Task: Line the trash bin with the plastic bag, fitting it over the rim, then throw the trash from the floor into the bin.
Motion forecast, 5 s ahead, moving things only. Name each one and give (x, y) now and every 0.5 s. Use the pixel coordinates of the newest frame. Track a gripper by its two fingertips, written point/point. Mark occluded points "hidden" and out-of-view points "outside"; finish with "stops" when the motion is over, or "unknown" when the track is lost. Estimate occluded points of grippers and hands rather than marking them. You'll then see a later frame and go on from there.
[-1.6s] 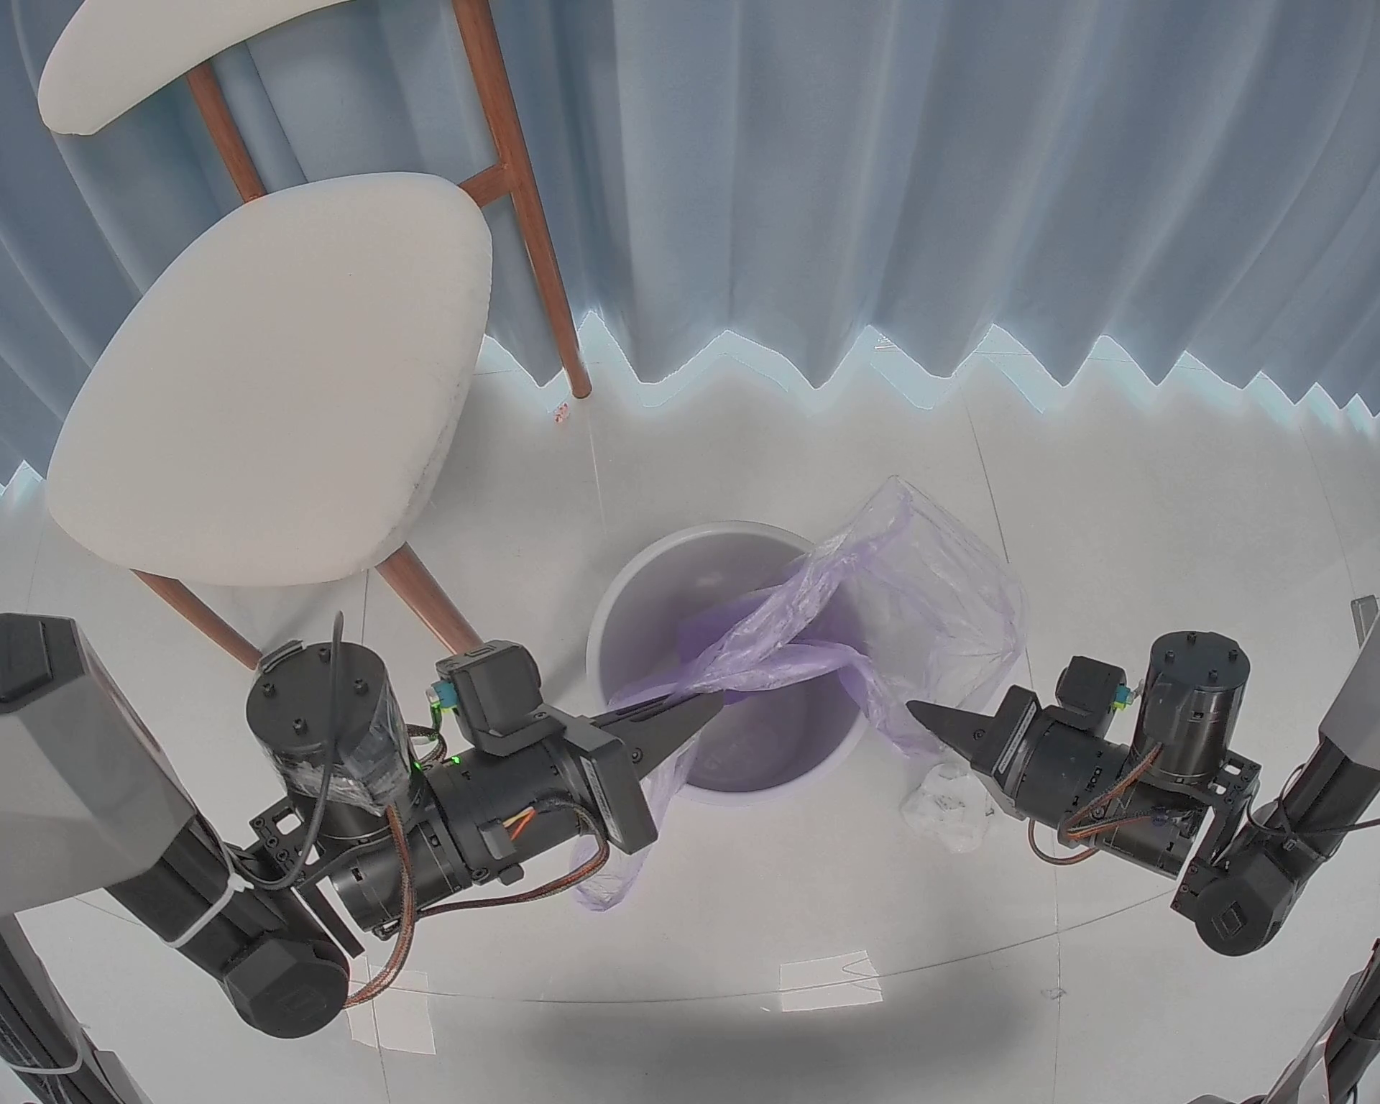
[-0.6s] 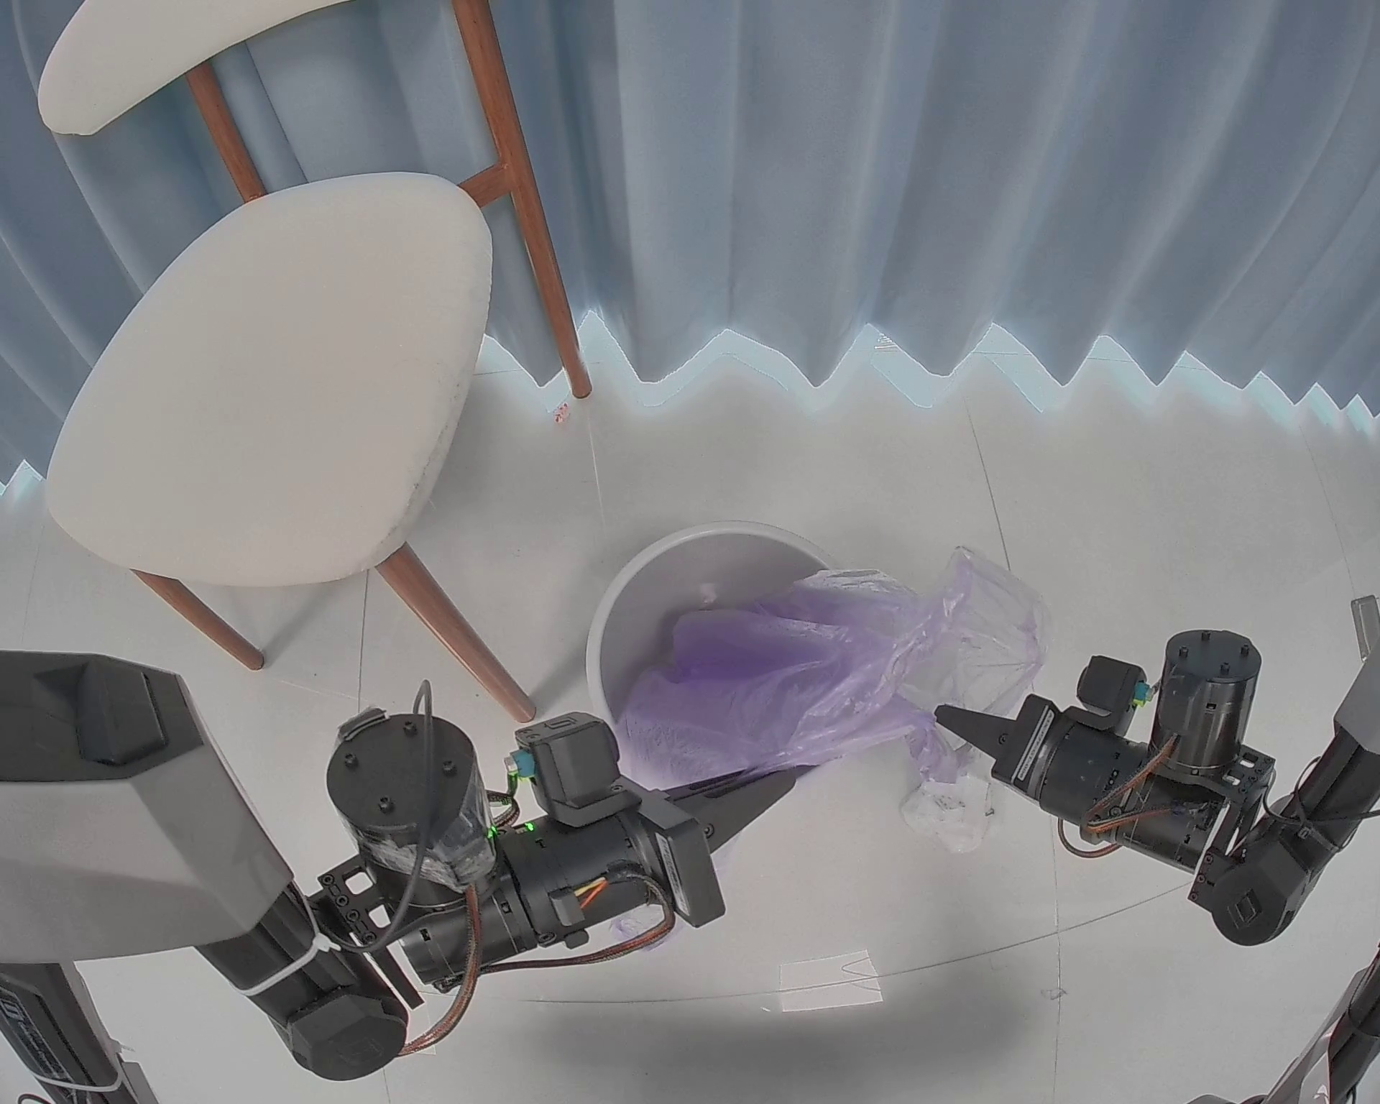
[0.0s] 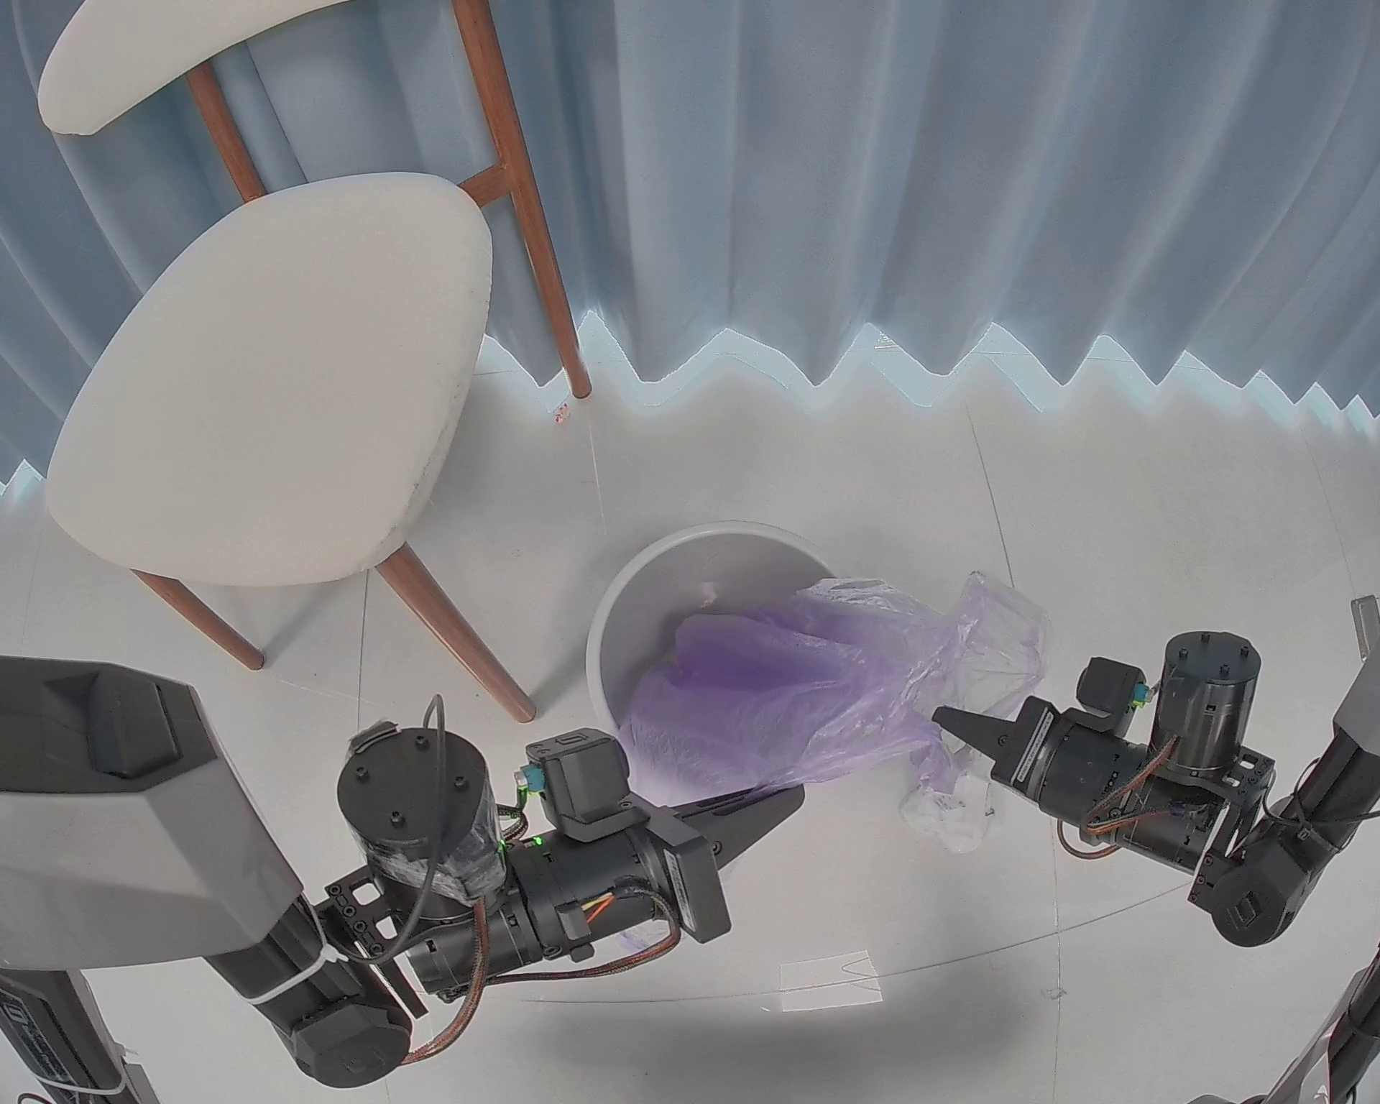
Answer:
purple plastic bag: (815, 688) (815, 695) (814, 701) (809, 701) (804, 701) (804, 701) (803, 699) (802, 697) (806, 690) (817, 675) (825, 660)
robot's left gripper: (791, 791)/(796, 793) (746, 781)/(843, 816) (661, 669)/(755, 683) (650, 736)/(750, 781) (645, 776)/(742, 822) (647, 776)/(744, 822) (653, 770)/(750, 818) (656, 747)/(755, 817) (692, 815)/(785, 902) (705, 793)/(778, 842) (742, 782)/(747, 785)

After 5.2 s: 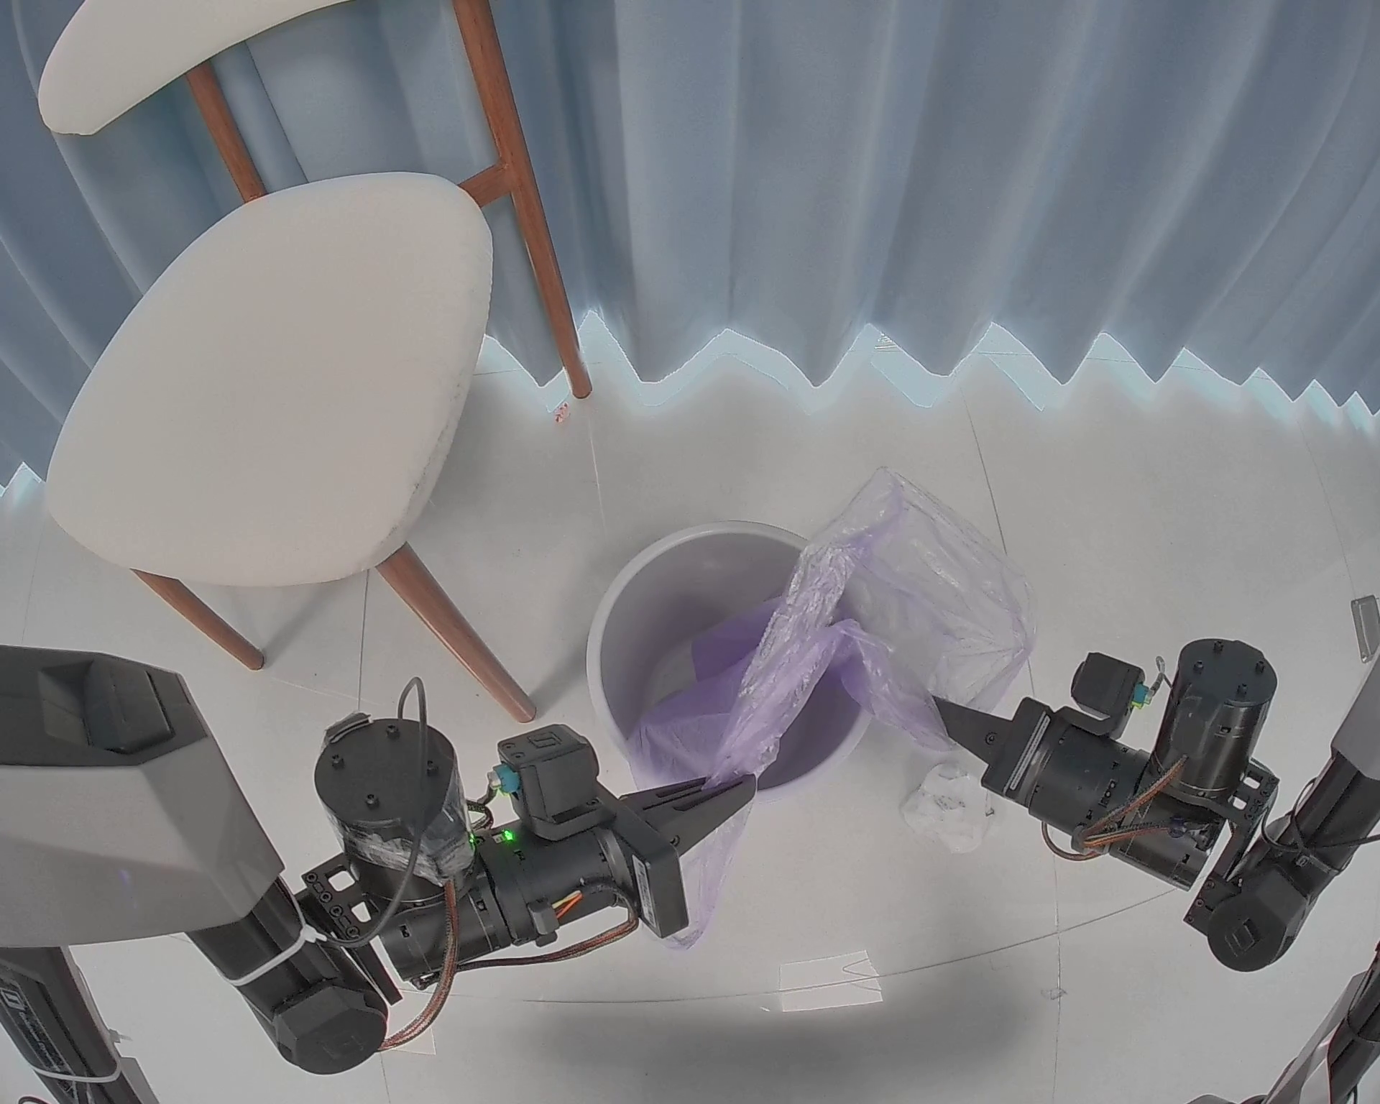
purple plastic bag: (824, 656) (830, 630) (815, 599) (778, 565) (755, 550) (755, 556) (755, 565) (760, 634) (765, 703) (770, 772) (766, 782)
round gray trash bin: (733, 662) (733, 662) (733, 662) (733, 662) (733, 662) (733, 662) (737, 675) (736, 737) (735, 800) (733, 862) (742, 887)
robot's left gripper: (743, 780)/(748, 783) (735, 735)/(740, 737) (711, 672)/(716, 673) (694, 644)/(699, 646) (688, 638)/(693, 639) (695, 654)/(700, 656) (690, 660)/(696, 662) (707, 777)/(712, 780) (680, 849)/(685, 853) (676, 890)/(680, 893) (678, 895)/(682, 899)
robot's right gripper: (922, 708)/(927, 712) (924, 658)/(970, 710) (929, 841)/(1007, 869) (807, 737)/(889, 779) (816, 686)/(892, 735) (798, 675)/(874, 720) (824, 726)/(835, 731) (845, 796)/(857, 799) (849, 833)/(862, 834) (858, 861)/(871, 860) (849, 877)/(884, 873)

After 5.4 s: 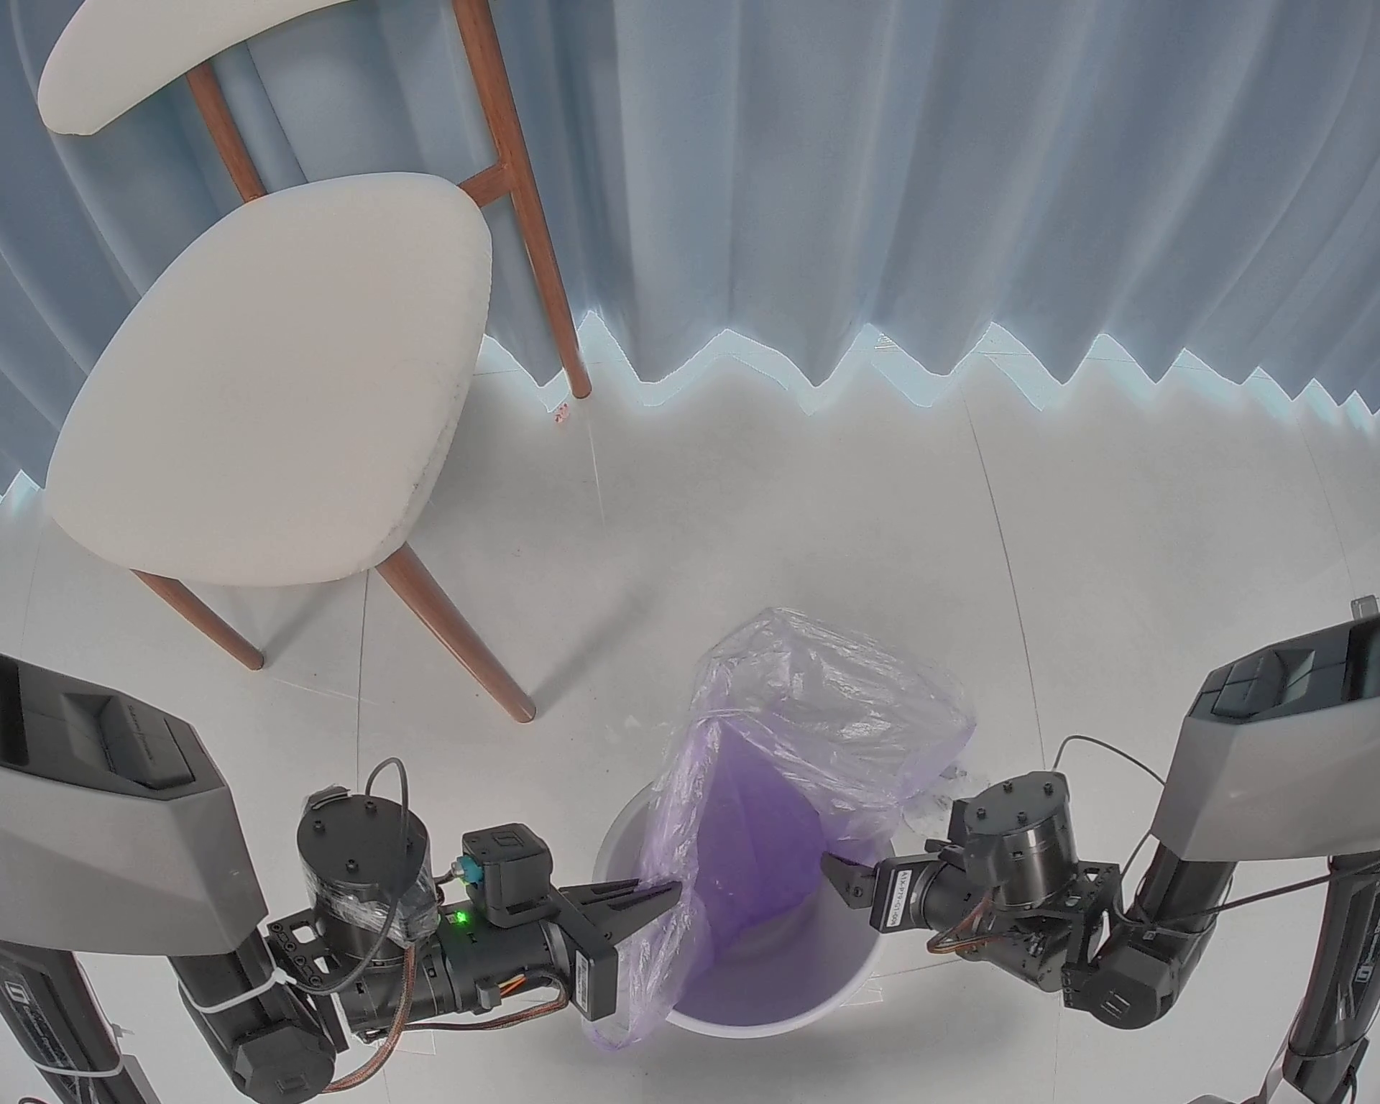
purple plastic bag: (768, 789) (769, 789) (766, 793) (759, 797) (757, 801) (762, 801) (765, 800) (765, 800) (762, 791) (773, 806) (784, 824)
robot's left gripper: (670, 887)/(674, 891) (666, 875)/(671, 878) (653, 869)/(658, 873) (633, 892)/(638, 897) (634, 904)/(639, 908) (642, 911)/(647, 916) (649, 913)/(654, 918) (657, 916)/(663, 921) (652, 913)/(658, 918) (650, 934)/(655, 939) (644, 957)/(649, 962)
robot's right gripper: (832, 861)/(932, 852) (899, 815)/(987, 821) (941, 782)/(1007, 819) (944, 781)/(983, 854) (922, 766)/(969, 847) (927, 702)/(972, 802) (867, 731)/(920, 826) (869, 796)/(872, 802) (851, 814)/(855, 818) (889, 847)/(894, 848) (894, 847)/(899, 848)

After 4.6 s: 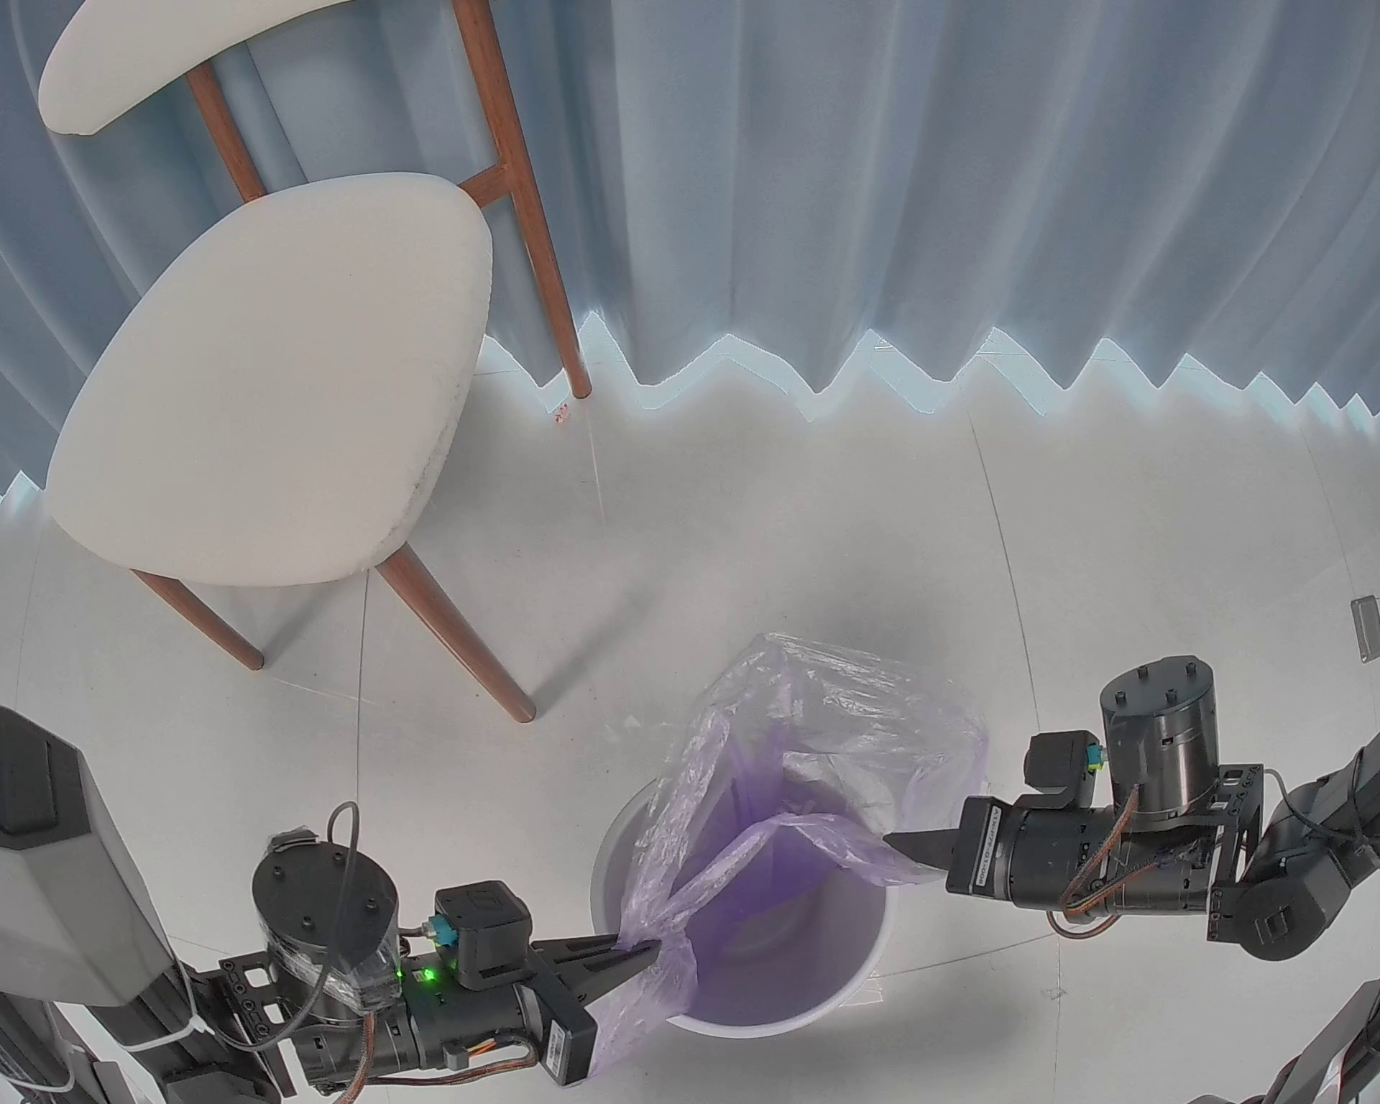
purple plastic bag: (776, 811) (786, 828) (790, 836) (795, 837) (794, 835) (791, 835) (784, 838) (776, 840) (771, 839) (772, 816) (776, 786)
round gray trash bin: (744, 893) (744, 893) (744, 893) (744, 893) (744, 893) (744, 893) (744, 893) (744, 893) (744, 893) (743, 838) (742, 770)
robot's left gripper: (649, 943)/(654, 948) (645, 959)/(650, 964) (640, 940)/(645, 944) (622, 919)/(648, 943) (572, 827)/(684, 916) (607, 800)/(727, 864) (569, 825)/(680, 885) (571, 890)/(576, 893) (576, 884)/(582, 886) (579, 854)/(584, 856) (591, 776)/(596, 776)
robot's right gripper: (891, 849)/(896, 850) (896, 836)/(901, 838) (944, 831)/(949, 831) (945, 835)/(950, 835) (945, 840)/(949, 840) (944, 846)/(949, 846) (954, 821)/(958, 821) (958, 813)/(962, 813) (938, 837)/(943, 837) (935, 833)/(939, 833) (932, 819)/(936, 820)

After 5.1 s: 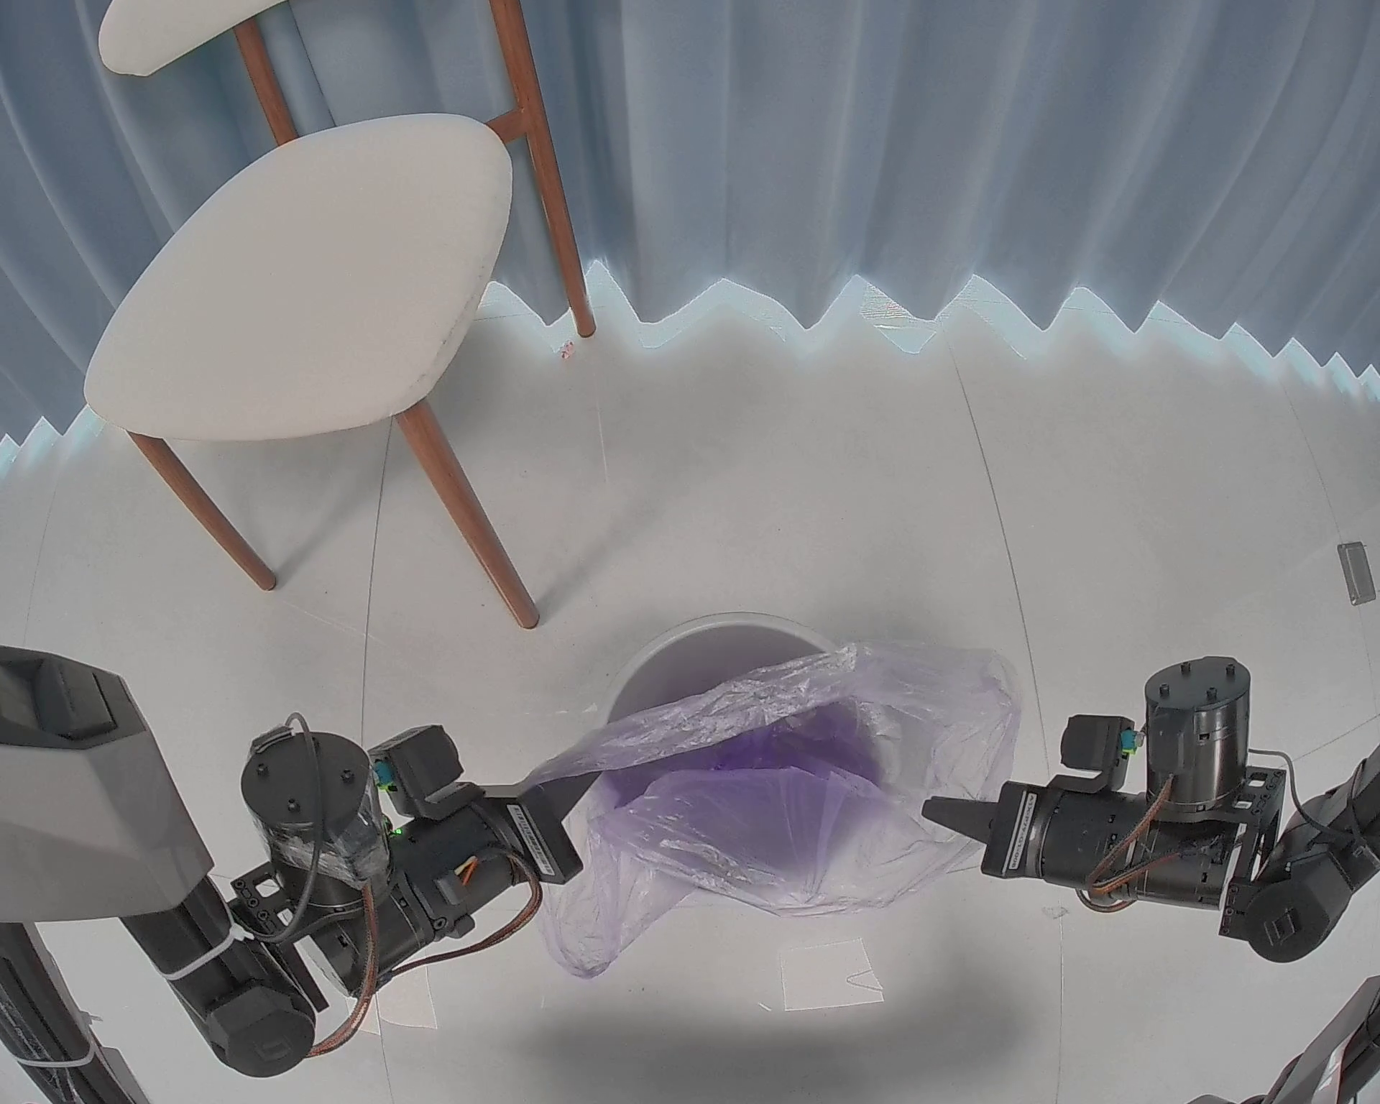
purple plastic bag: (776, 781) (765, 742) (733, 673) (727, 635) (730, 660) (733, 669) (732, 671) (732, 673) stops
robot's left gripper: (592, 761)/(597, 761) (609, 723)/(613, 722) (573, 663)/(577, 661) (559, 647)/(563, 645) (549, 661)/(552, 659) (538, 669)/(541, 666) (545, 673)/(548, 671) (545, 691)/(548, 688) (535, 682)/(538, 680) stops
robot's right gripper: (931, 813)/(936, 813) (939, 712)/(943, 714) (918, 624)/(922, 626) (918, 618)/(922, 620) (916, 635)/(920, 637) (919, 682)/(923, 683) (916, 640)/(920, 642) (920, 674)/(923, 676) (907, 639)/(963, 686) (889, 700)/(945, 749) (802, 712)/(862, 757)

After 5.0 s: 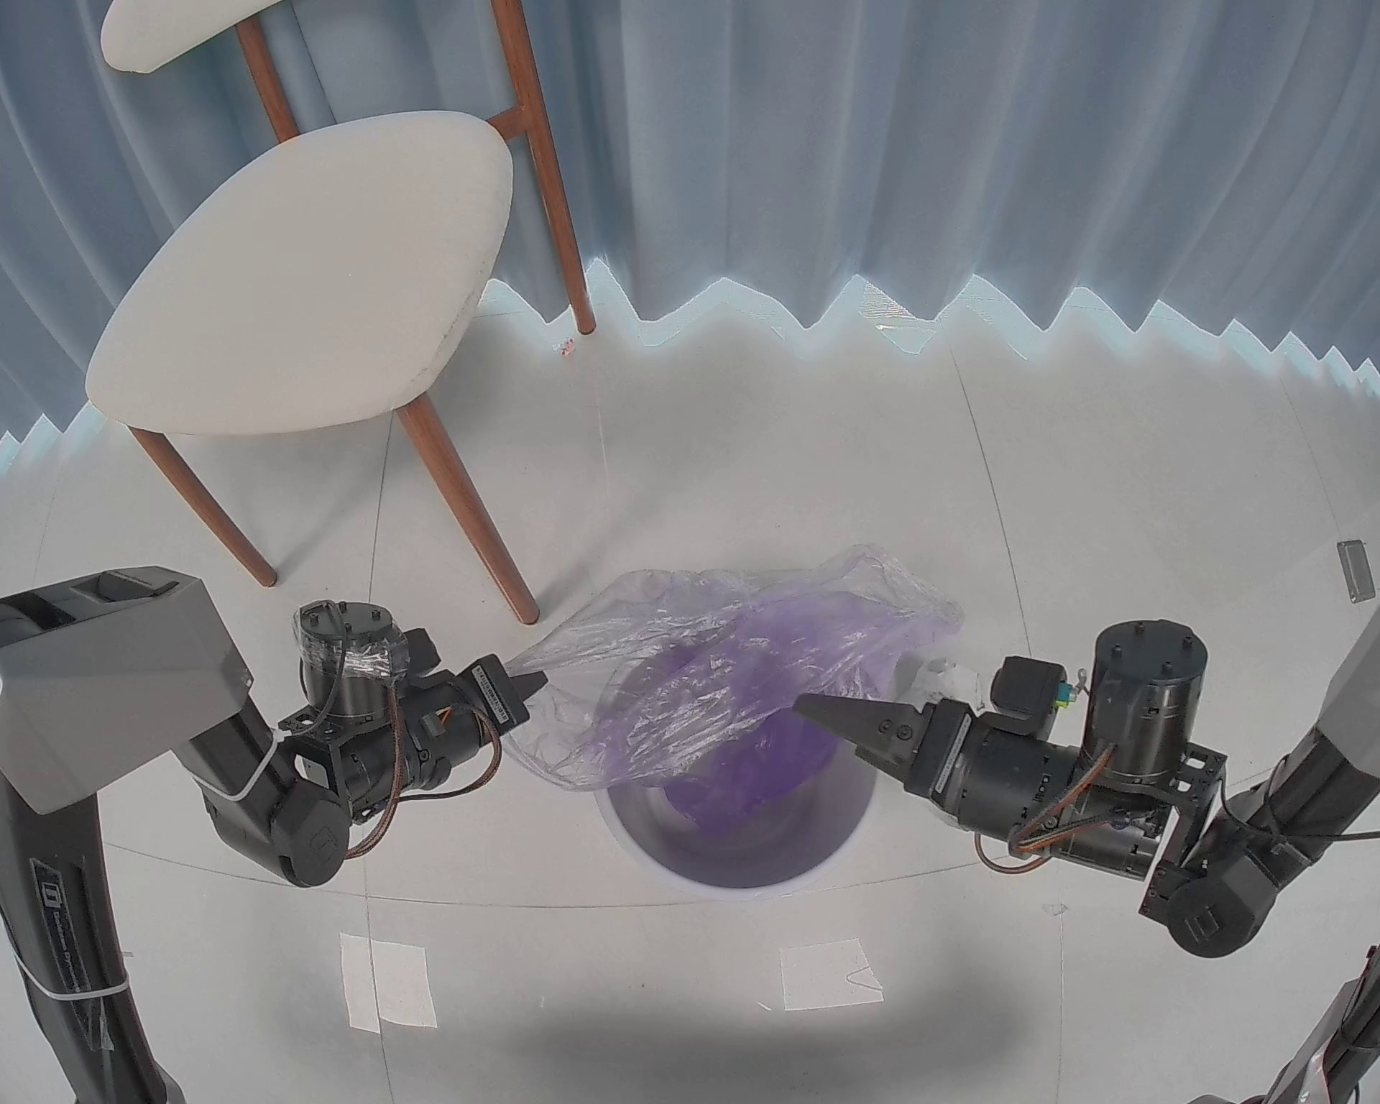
purple plastic bag: (737, 681) (724, 692) (711, 703) (700, 715) (724, 713) (748, 719) (754, 738) (756, 758) stops
robot's left gripper: (539, 681)/(542, 679) (537, 682)/(540, 680) (518, 732)/(521, 730) (540, 858)/(545, 857) (588, 875)/(592, 874) (600, 908)/(604, 908) (600, 924)/(604, 924) (596, 922)/(600, 922) (543, 914)/(626, 909) (494, 863)/(601, 874) (552, 771)/(659, 865)
robot's right gripper: (802, 712)/(862, 757) (754, 685)/(794, 717) (775, 657)/(778, 660) (702, 704)/(706, 706) (845, 731)/(849, 734) (926, 797)/(930, 800) (934, 814)/(937, 815) (936, 826)/(939, 828) (922, 823)/(984, 850) (946, 792)/(1006, 818) (965, 753)/(1021, 780)

